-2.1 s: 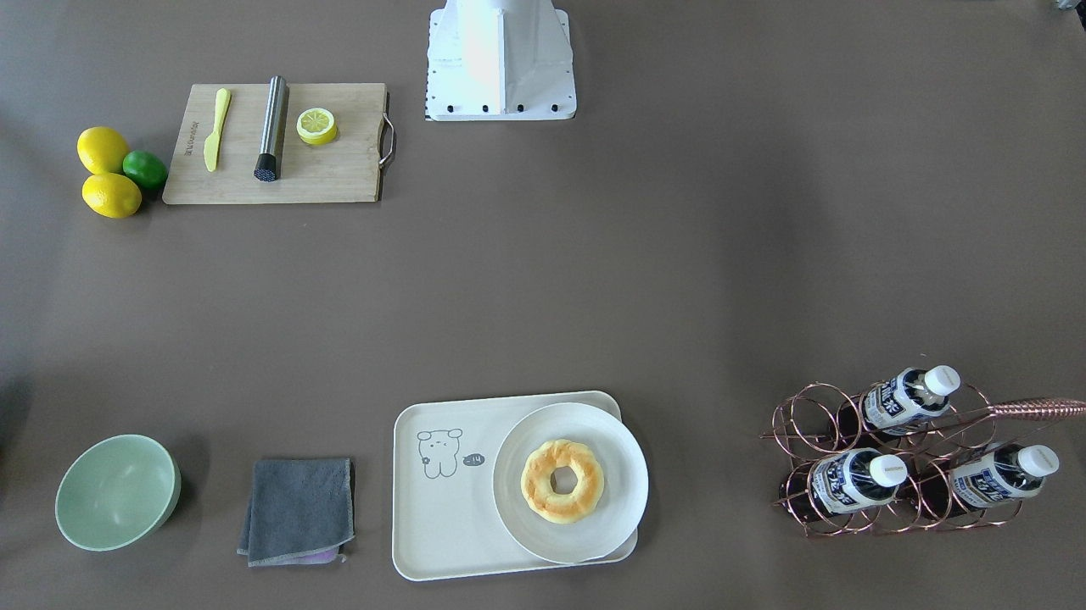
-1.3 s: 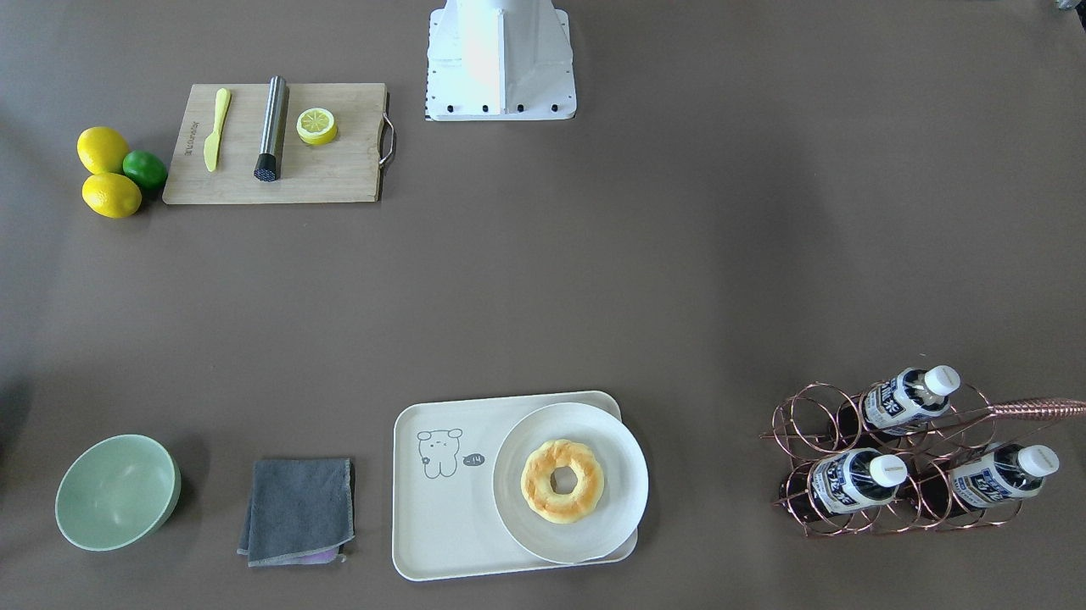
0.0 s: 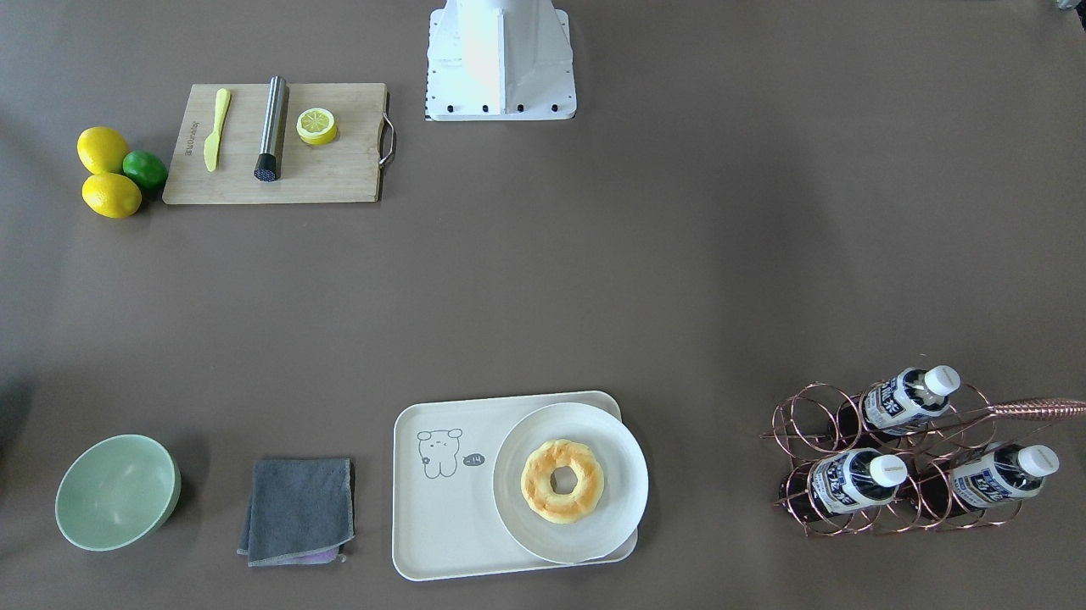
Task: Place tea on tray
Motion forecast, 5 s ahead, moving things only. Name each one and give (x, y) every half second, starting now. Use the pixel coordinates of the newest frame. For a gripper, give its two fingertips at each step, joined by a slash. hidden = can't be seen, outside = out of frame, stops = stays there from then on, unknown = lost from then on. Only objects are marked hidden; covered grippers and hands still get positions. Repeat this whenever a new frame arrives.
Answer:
robot's left gripper: outside outside outside outside outside outside outside/(1036, 267) (1047, 292)/(967, 279) (986, 325)/(904, 314) (981, 349)/(904, 338) (982, 363)/(910, 355)

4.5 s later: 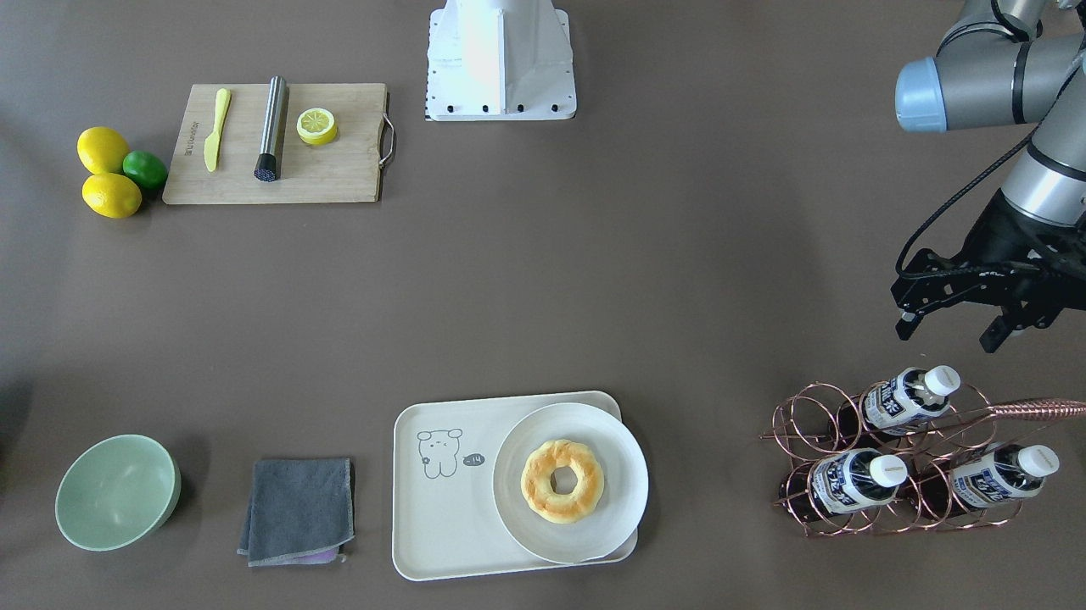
tea bottle with white cap: (896, 403) (896, 403) (896, 403) (896, 403) (896, 403) (896, 403) (896, 403) (915, 397) (935, 391) (954, 384) (871, 336)
robot's left gripper: (981, 349)/(904, 337) (982, 363)/(910, 355) (980, 378)/(909, 370) (978, 394)/(909, 386) (975, 393)/(909, 385) (975, 385)/(909, 377) (964, 385)/(914, 378) (959, 391)/(932, 388) (1016, 389)/(986, 388) (1073, 322)/(1039, 321) (1017, 217)/(984, 217)

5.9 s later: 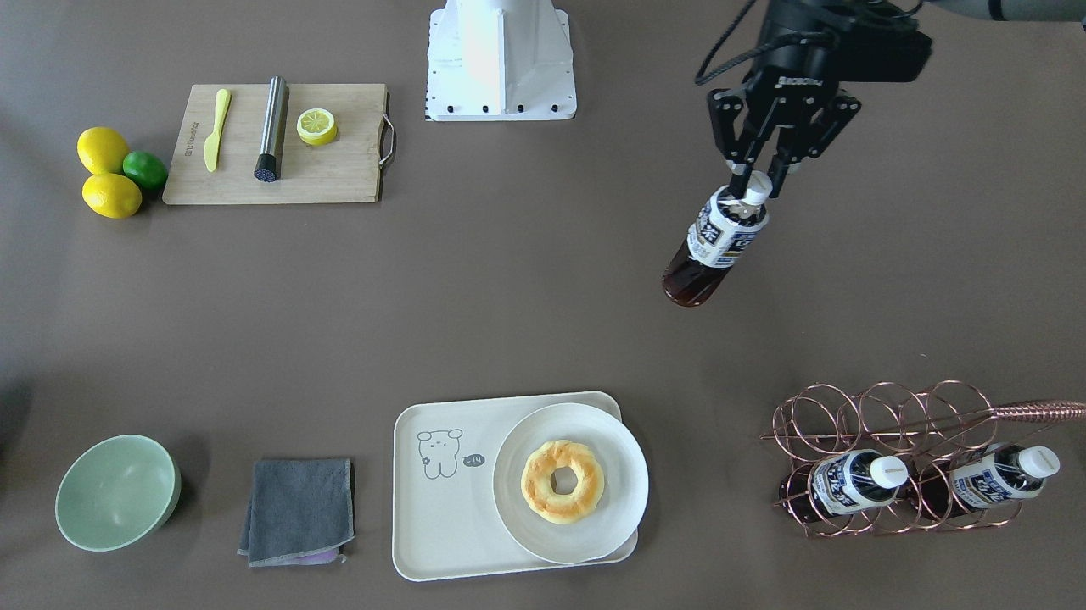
tea bottle with white cap: (714, 244) (637, 240) (560, 237) (491, 234) (493, 238) stops
robot's left gripper: (613, 187)/(584, 189) (518, 180)/(491, 182) (497, 188)/(471, 189) (500, 195)/(474, 196) (504, 202)/(479, 203) (510, 201)/(473, 202) (526, 187)/(453, 185) (590, 210)/(511, 209) (742, 247)/(655, 249) (905, 278)/(817, 288) (1076, 265)/(989, 283)
robot's right gripper: outside outside outside outside outside outside outside outside outside (185, 214)/(97, 218) (345, 188)/(261, 192)

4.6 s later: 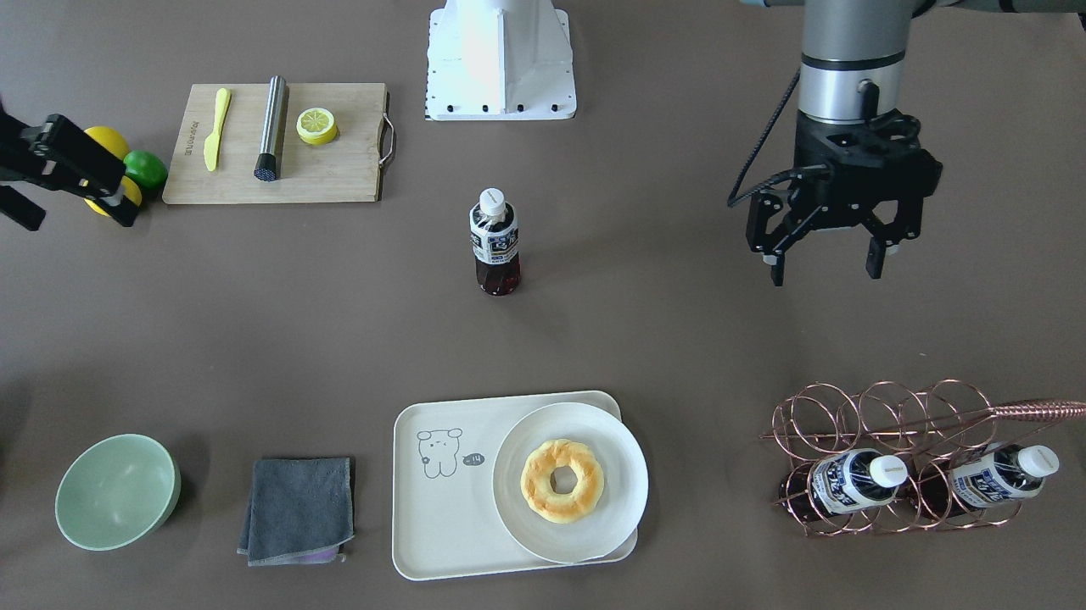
robot's left gripper: (948, 276)/(861, 290) outside/(1025, 277) outside outside outside outside outside outside outside outside outside
robot's right gripper: (237, 207)/(149, 211) (365, 184)/(281, 187) (413, 175)/(331, 177) (478, 171)/(399, 169) (521, 170)/(447, 169) (531, 194)/(460, 195) (524, 205)/(457, 204) (522, 203)/(465, 203) (512, 208)/(468, 208) (502, 214)/(464, 213) (504, 212)/(470, 211)

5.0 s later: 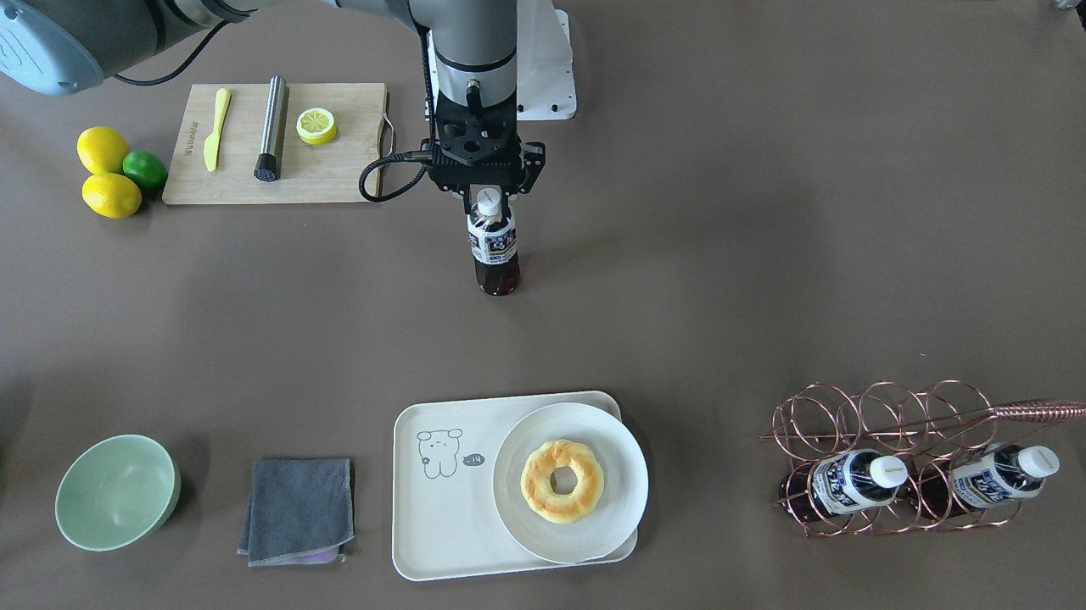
tea bottle with white cap: (492, 244) (478, 267) (464, 289) (450, 317) (435, 391) (419, 464) (432, 468) (427, 473) (417, 476) stops
robot's right gripper: (504, 212)/(470, 211) (501, 213)/(476, 213) (478, 237)/(450, 236) (444, 331)/(412, 328) (414, 442)/(381, 440) (425, 447)/(393, 445) (445, 447)/(414, 447) (427, 457)/(396, 456) (424, 460)/(378, 458) (426, 444)/(333, 437) (275, 353)/(165, 337)

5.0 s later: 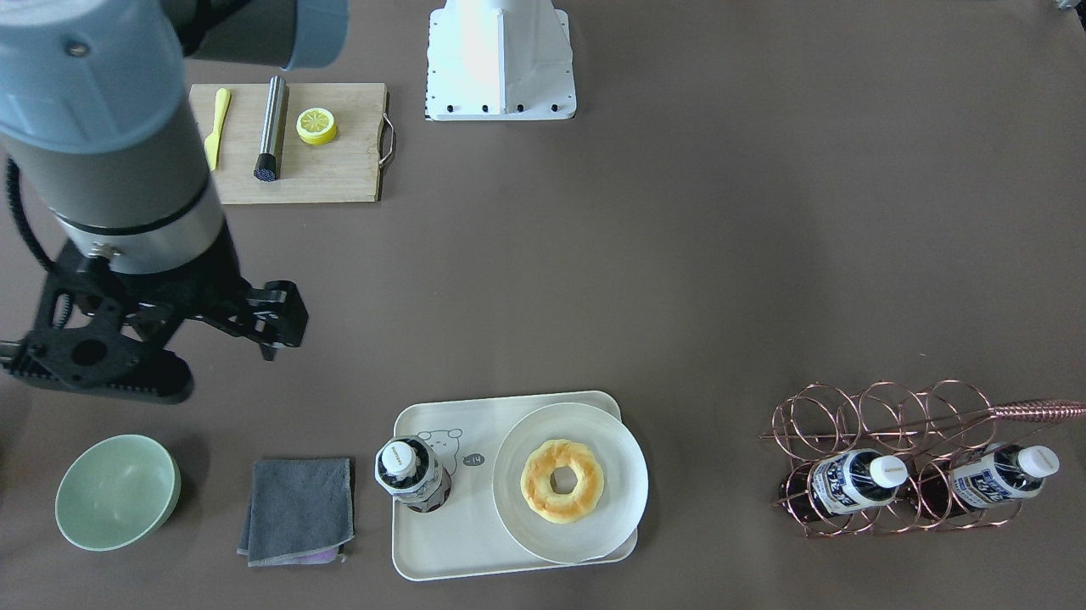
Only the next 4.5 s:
robot's right gripper: (262, 349)/(151, 334) outside outside outside outside stops

